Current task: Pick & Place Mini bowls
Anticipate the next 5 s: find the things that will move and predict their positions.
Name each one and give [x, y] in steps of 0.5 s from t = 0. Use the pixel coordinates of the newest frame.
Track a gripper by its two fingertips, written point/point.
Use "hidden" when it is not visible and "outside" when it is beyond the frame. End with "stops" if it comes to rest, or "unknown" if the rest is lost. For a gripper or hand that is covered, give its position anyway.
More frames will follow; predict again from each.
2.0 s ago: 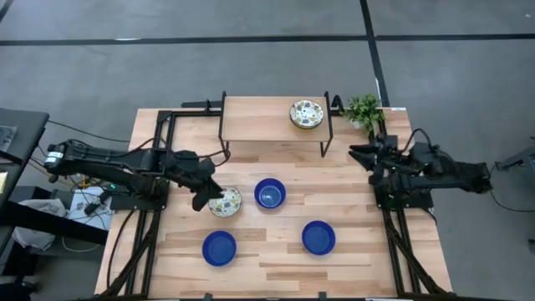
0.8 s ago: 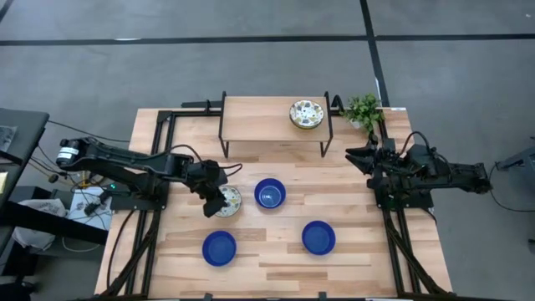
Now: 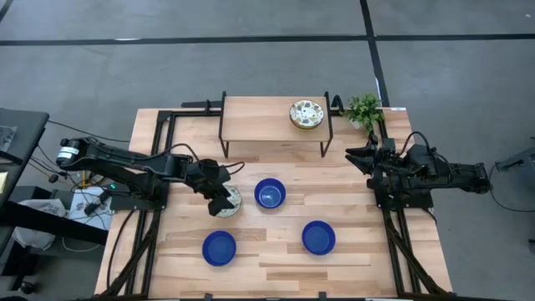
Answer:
floral patterned bowl: [225, 201] [225, 201] hidden hidden [225, 201] [225, 201] [225, 201] [225, 201] hidden [232, 197] [247, 196]
robot's left gripper: [232, 198]/[234, 209] [237, 212]/[238, 225] [230, 213]/[232, 227] [230, 205]/[234, 219] [229, 206]/[233, 220] [230, 206]/[234, 221] [231, 204]/[234, 218] [232, 207]/[234, 215] [232, 212]/[232, 213] [235, 211]/[236, 211] [250, 209]/[250, 210]

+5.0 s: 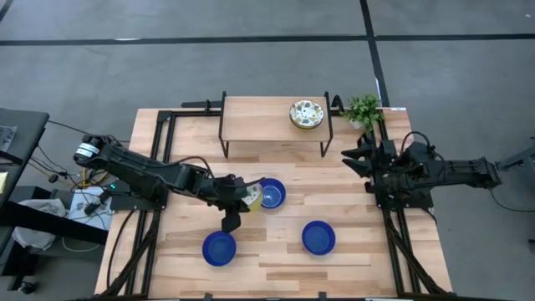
floral patterned bowl: [247, 196] [266, 191] [265, 190] [261, 194] [254, 201] stops
robot's left gripper: [250, 209]/[250, 210] [265, 206]/[265, 206] [265, 208]/[265, 208] [256, 212]/[256, 212] [245, 217]/[245, 217] stops
robot's right gripper: [341, 160]/[340, 154] [322, 165]/[320, 158] [315, 175]/[313, 168] [301, 187]/[298, 181] [285, 197]/[280, 191] [276, 196]/[271, 193] [274, 198]/[269, 195] [272, 203]/[267, 200] [270, 204]/[264, 201] stops

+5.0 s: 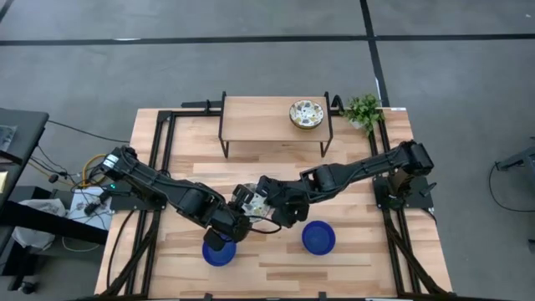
floral patterned bowl: [253, 202] [254, 206] [258, 200] [259, 186] [263, 164] [275, 133] [295, 112] hidden hidden hidden hidden
robot's left gripper: [247, 217]/[247, 217] [247, 219]/[246, 220] [257, 212]/[254, 219] [245, 194]/[244, 204] [221, 187]/[221, 195] [208, 184]/[208, 191] [205, 185]/[206, 191] stops
robot's right gripper: [266, 203]/[264, 202] [267, 207]/[266, 207] [269, 206]/[269, 206] [273, 193]/[273, 193] [276, 178]/[276, 178] [283, 147]/[283, 147] [303, 122]/[303, 122] [310, 121]/[310, 121] [311, 120]/[311, 120] [311, 121]/[311, 121] [313, 125]/[313, 125]

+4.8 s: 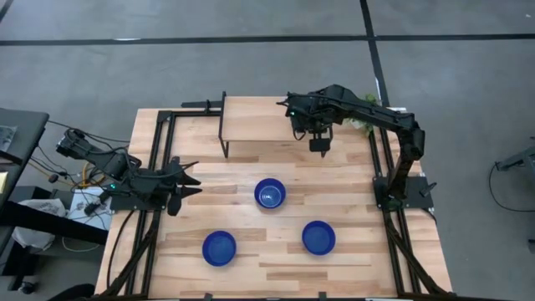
robot's right gripper: [313, 125]/[313, 125] [310, 124]/[310, 124] [310, 122]/[310, 122] [307, 126]/[307, 126] [306, 126]/[306, 123] [304, 125]/[304, 117] [304, 131]/[304, 124] [306, 175]/[305, 172] [320, 212]/[320, 212] [327, 232]/[327, 232] [334, 231]/[334, 231]

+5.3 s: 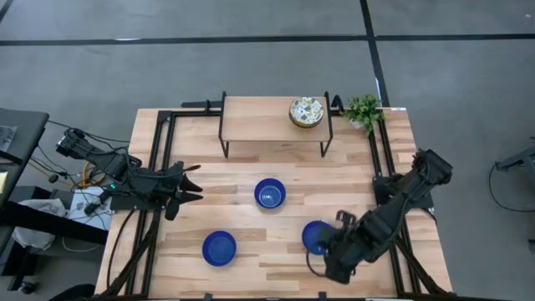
blue bowl: [318, 237] [318, 237] [318, 237] [318, 237] [318, 237] [319, 238] [319, 238] [314, 239] [307, 236] [300, 225] [278, 212]
robot's left gripper: [204, 191]/[203, 197] [203, 195]/[202, 201] [203, 195]/[202, 201] [203, 195]/[202, 201] [203, 195]/[202, 201] [204, 195]/[202, 201] [205, 196]/[204, 202] [213, 200]/[212, 206] [225, 206]/[224, 212] [240, 214]/[238, 221] [245, 205]/[245, 212]
robot's right gripper: [329, 249]/[329, 249] [319, 261]/[319, 258] [322, 264]/[321, 256] [326, 263]/[323, 255] [324, 260]/[322, 251] [327, 264]/[324, 255] [324, 259]/[323, 256] [319, 258]/[319, 258] [312, 254]/[312, 254] [314, 242]/[314, 242] [293, 225]/[293, 225]

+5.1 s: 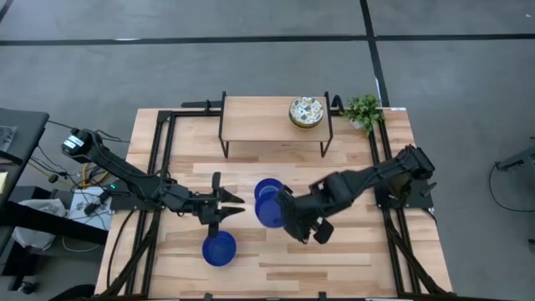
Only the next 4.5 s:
robot's left gripper: [246, 203]/[245, 210] [244, 193]/[245, 200] [239, 181]/[241, 189] [239, 182]/[240, 189] [238, 190]/[238, 198] [248, 209]/[242, 214] [249, 210]/[243, 215] [249, 210]/[244, 216] stops
robot's right gripper: [290, 222]/[290, 222] [290, 223]/[290, 223] [287, 221]/[287, 221] [287, 220]/[287, 220] [287, 217]/[287, 217] [285, 217]/[285, 217] [278, 219]/[278, 219] stops

